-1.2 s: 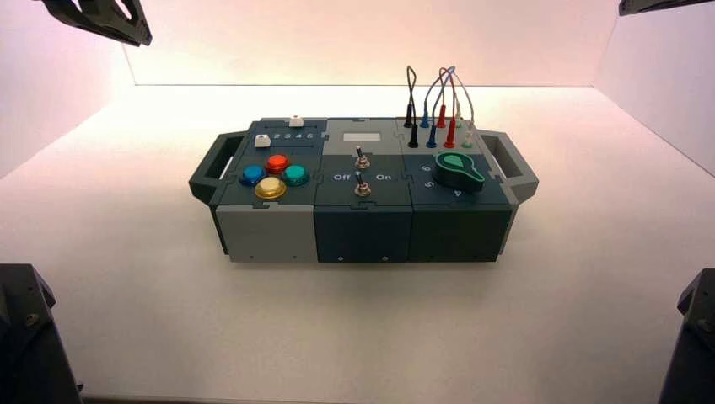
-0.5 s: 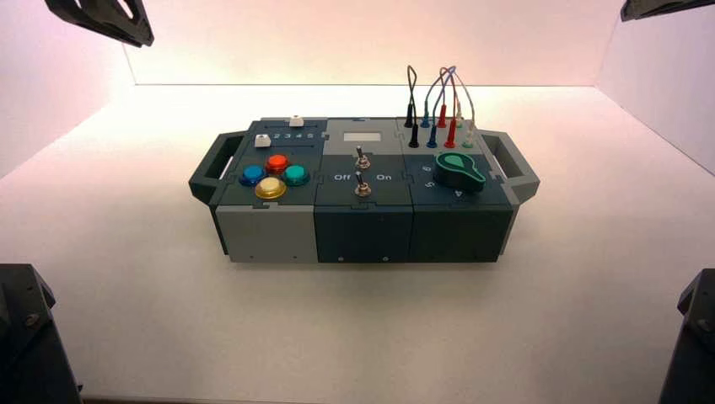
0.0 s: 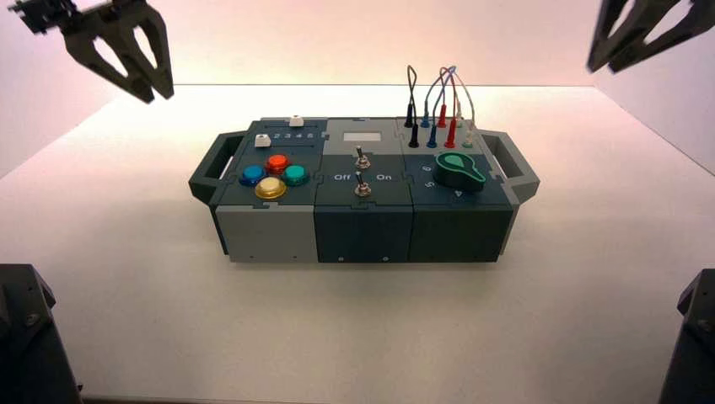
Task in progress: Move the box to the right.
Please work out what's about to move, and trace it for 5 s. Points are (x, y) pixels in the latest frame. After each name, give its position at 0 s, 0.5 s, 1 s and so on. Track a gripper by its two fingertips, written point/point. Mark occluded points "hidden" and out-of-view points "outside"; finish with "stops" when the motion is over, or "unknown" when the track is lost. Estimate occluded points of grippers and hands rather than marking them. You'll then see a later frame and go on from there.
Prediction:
control box with handles: (363, 186) (363, 186) (363, 186) (363, 186) (363, 186) (374, 186) (412, 180) (444, 165) (464, 158) (481, 159) (498, 159)
robot's left gripper: (125, 88)/(167, 80) (144, 106)/(204, 103) (152, 126)/(211, 128) (167, 146)/(226, 147) (178, 153)/(236, 155) (198, 167)/(248, 170) (244, 168)/(285, 173) (291, 153)/(331, 157) (327, 139)/(367, 143) (329, 146)/(370, 150) (337, 116)/(381, 124)
robot's right gripper: (602, 46)/(650, 50) (531, 76)/(606, 81) (514, 118)/(585, 117) (497, 141)/(565, 138) (489, 159)/(555, 154) (496, 159)/(562, 155) (525, 148)/(593, 145) (537, 145)/(601, 141) (561, 136)/(626, 131) (566, 136)/(633, 132) (568, 96)/(642, 93)

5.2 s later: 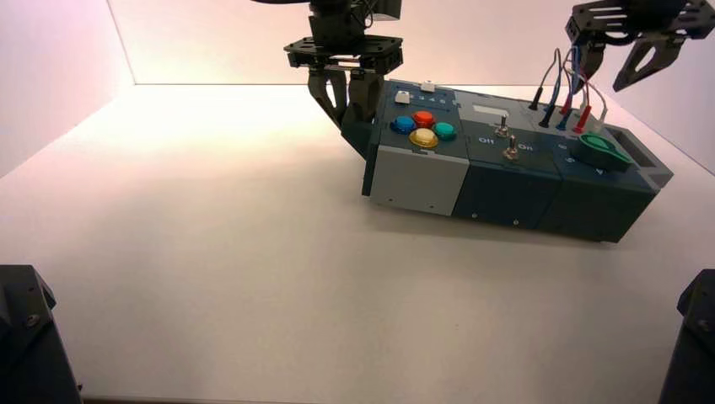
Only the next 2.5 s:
robot's left gripper: (343, 117)/(387, 127) (337, 130)/(377, 143) (335, 138)/(379, 155) (327, 124)/(380, 142) (333, 88)/(388, 102) (307, 54)/(356, 65)
robot's right gripper: (566, 82)/(642, 79) (567, 72)/(645, 70) (579, 58)/(662, 56) (583, 59)/(670, 57) (594, 53)/(686, 50) (604, 63)/(692, 66)

